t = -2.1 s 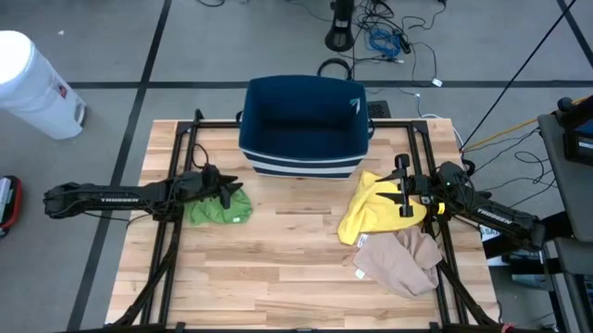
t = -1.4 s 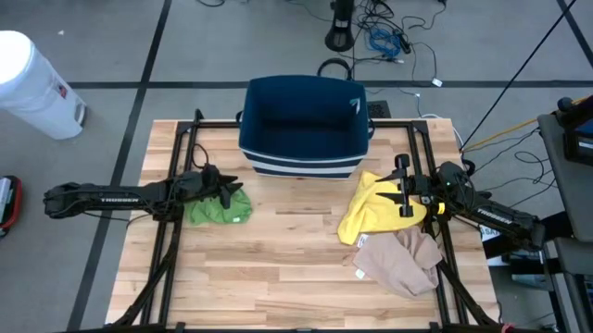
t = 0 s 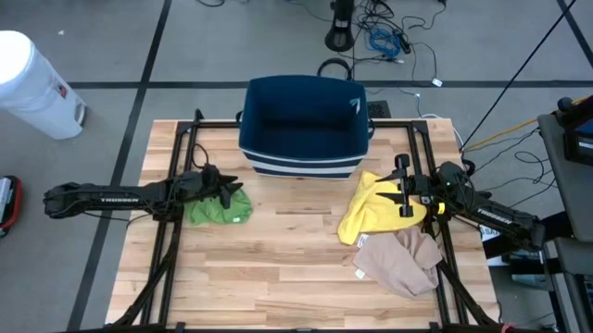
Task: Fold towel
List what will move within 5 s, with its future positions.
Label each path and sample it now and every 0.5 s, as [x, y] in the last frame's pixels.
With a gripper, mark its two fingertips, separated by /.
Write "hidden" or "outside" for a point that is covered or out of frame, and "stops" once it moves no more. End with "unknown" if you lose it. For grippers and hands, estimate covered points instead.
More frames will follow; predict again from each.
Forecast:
blue striped fabric bin: [304, 127] [304, 127] [304, 127] [304, 127] [304, 127] [304, 127] [304, 127] [304, 127] [304, 127] [300, 128] [293, 131]
robot's right gripper: [376, 192]/[375, 182] [376, 192]/[374, 182] [376, 192]/[374, 182] [376, 192]/[374, 182] [376, 192]/[374, 182] [375, 193]/[374, 182] [402, 186]/[402, 174] [437, 157]/[439, 142] [367, 159]/[364, 147] [359, 196]/[357, 188] [338, 196]/[334, 186]

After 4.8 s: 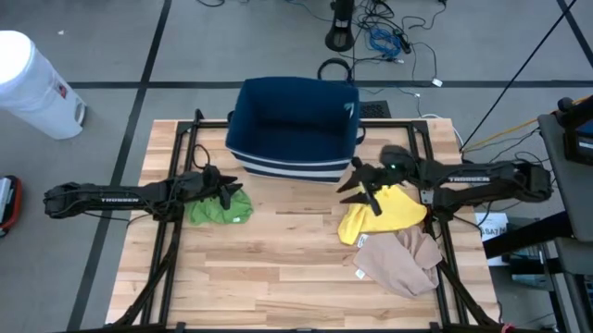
yellow towel: [378, 207] [378, 207] [378, 207] [378, 207] [378, 207] [377, 204] [377, 204] [377, 204] [377, 204] [372, 206] [329, 228]
robot's left gripper: [238, 179]/[243, 185] [238, 179]/[243, 185] [237, 176]/[242, 183] [237, 176]/[242, 183] [239, 181]/[244, 188] [245, 196]/[246, 205] [247, 202]/[247, 212] [247, 204]/[246, 215] [248, 208]/[246, 219] stops
robot's right gripper: [339, 200]/[335, 191] [358, 199]/[352, 187] [374, 223]/[365, 212] [360, 242]/[352, 233] [350, 256]/[345, 247] [343, 239]/[341, 231] [331, 244]/[331, 244] [339, 236]/[339, 231] [340, 237]/[341, 225] [329, 235]/[329, 234] [289, 237]/[289, 237]

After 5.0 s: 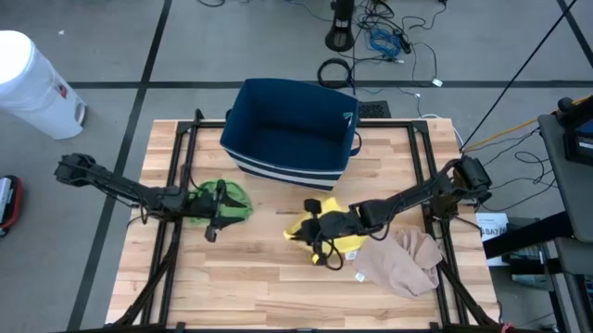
yellow towel: [329, 228] [307, 230] stops
robot's left gripper: [247, 208]/[245, 220] [263, 214]/[260, 227] [280, 221]/[278, 235] [279, 232]/[275, 245] [279, 225]/[277, 239] [279, 228]/[278, 236] [279, 232]/[277, 238] [278, 236]/[278, 237] [278, 233]/[277, 239] [280, 229]/[279, 235] [278, 237]/[278, 237]
robot's right gripper: [289, 237]/[289, 237] [276, 231]/[276, 231] [277, 233]/[277, 233] stops

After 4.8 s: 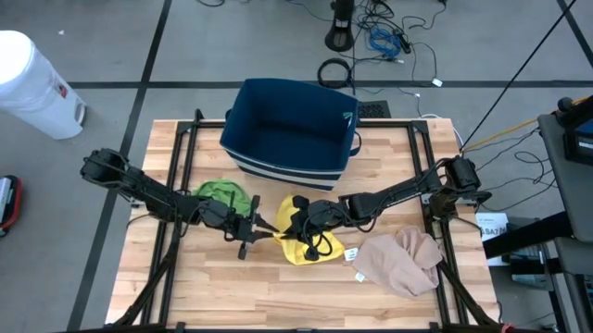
yellow towel: [307, 231] [304, 231] [301, 230] [298, 229] [298, 225] [299, 223] [301, 218] [305, 214] [307, 216] stops
robot's left gripper: [279, 232]/[279, 236] [281, 226]/[281, 227] [280, 212]/[280, 212] [280, 199]/[280, 199] [275, 190]/[275, 190] [273, 191]/[273, 191] [271, 197]/[271, 197] [269, 208]/[269, 208] stops
robot's right gripper: [281, 236]/[281, 236] [284, 236]/[283, 232] [299, 248]/[298, 238] [292, 278]/[289, 270] [281, 273]/[280, 268] [279, 249]/[279, 244] [287, 238]/[287, 234] [298, 223]/[298, 223] [303, 231]/[303, 231] [316, 230]/[316, 228] [321, 228]/[323, 218]

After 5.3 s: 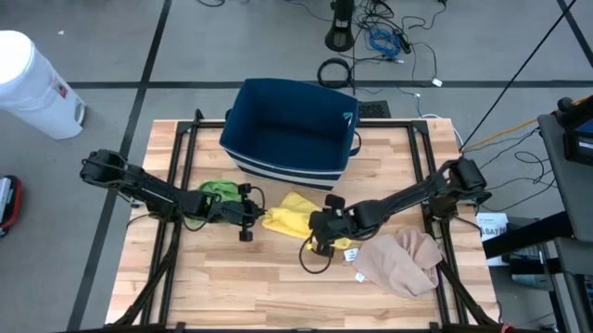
yellow towel: [307, 220] [307, 220] [307, 220] [307, 220] [307, 219] [306, 219] [302, 223] [297, 245] [297, 260] stops
robot's left gripper: [268, 212]/[268, 212] [268, 213]/[268, 213] [268, 215]/[268, 215] [268, 214]/[268, 215] [268, 214]/[268, 215] [268, 214]/[268, 214] [273, 227]/[273, 227] [240, 251]/[240, 251] [262, 226]/[262, 226] [268, 225]/[268, 225] [263, 250]/[263, 250]
robot's right gripper: [314, 230]/[316, 221] [309, 232]/[311, 226] [309, 230]/[311, 225] [307, 227]/[309, 222] [303, 223]/[305, 218] [303, 214]/[303, 214] [307, 235]/[307, 235] [336, 262]/[336, 262] [325, 235]/[325, 235] [332, 228]/[332, 228] [336, 242]/[336, 242]

